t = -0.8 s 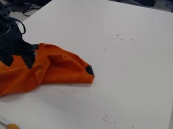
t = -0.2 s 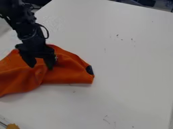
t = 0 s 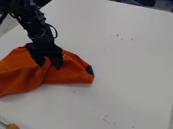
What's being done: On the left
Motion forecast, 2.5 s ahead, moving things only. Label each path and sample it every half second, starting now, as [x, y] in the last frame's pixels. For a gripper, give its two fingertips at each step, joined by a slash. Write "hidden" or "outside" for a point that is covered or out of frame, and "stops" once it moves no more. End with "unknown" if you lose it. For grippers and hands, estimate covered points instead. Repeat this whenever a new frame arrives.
orange cloth: [38, 69] [38, 69] [39, 69] [39, 70] [39, 75] [38, 79]
black robot gripper: [41, 66]/[58, 69] [43, 65]/[54, 67] [41, 65]/[47, 67] [31, 66]/[36, 68] [25, 89]/[34, 89] [22, 112]/[34, 110]

